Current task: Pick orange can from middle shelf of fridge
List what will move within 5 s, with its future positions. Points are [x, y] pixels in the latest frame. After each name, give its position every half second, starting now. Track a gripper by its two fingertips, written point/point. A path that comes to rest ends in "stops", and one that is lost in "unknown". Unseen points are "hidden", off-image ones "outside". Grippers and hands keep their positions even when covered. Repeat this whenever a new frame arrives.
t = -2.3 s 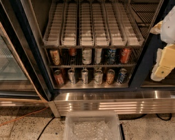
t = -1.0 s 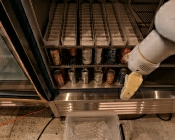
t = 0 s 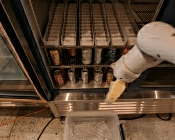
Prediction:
robot gripper with yellow fingers: [107, 102]/[110, 66] [93, 102]/[98, 68] [86, 102]/[91, 70] [79, 101]/[87, 70] [69, 95]/[83, 69] [65, 87]/[84, 67] [60, 83]/[82, 65] [56, 80]/[79, 62] [51, 76]/[75, 59] [48, 75]/[73, 58] [46, 74]/[72, 57]

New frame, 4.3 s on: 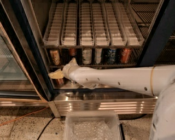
robot gripper with yellow fingers: [49, 75]/[74, 58] [47, 74]/[73, 57] [47, 73]/[73, 57] [44, 71]/[71, 55] [44, 69]/[69, 55] [45, 67]/[66, 56] [46, 66]/[63, 56] [45, 66]/[64, 55] [45, 66]/[64, 55] [46, 63]/[63, 54] [46, 61]/[64, 52]

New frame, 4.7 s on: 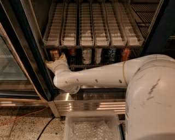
robot gripper with yellow fingers: [46, 62]/[63, 53] [46, 60]/[65, 52] [47, 59]/[66, 51] [47, 59]/[67, 51] [47, 58]/[66, 50] [48, 56]/[64, 49] [49, 55]/[61, 50] [49, 55]/[60, 50] [49, 55]/[60, 50] [49, 54]/[60, 49] [49, 53]/[61, 49]

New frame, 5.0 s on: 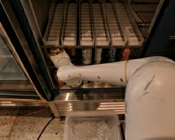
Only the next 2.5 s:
orange can: [56, 54] [62, 59] [67, 64] [72, 68] [77, 67] [76, 69]
robot gripper with yellow fingers: [49, 53]/[61, 49] [55, 58]/[67, 54] [60, 63]/[73, 59] [64, 67]/[77, 63] [69, 66]/[83, 62] [69, 68]/[82, 63]

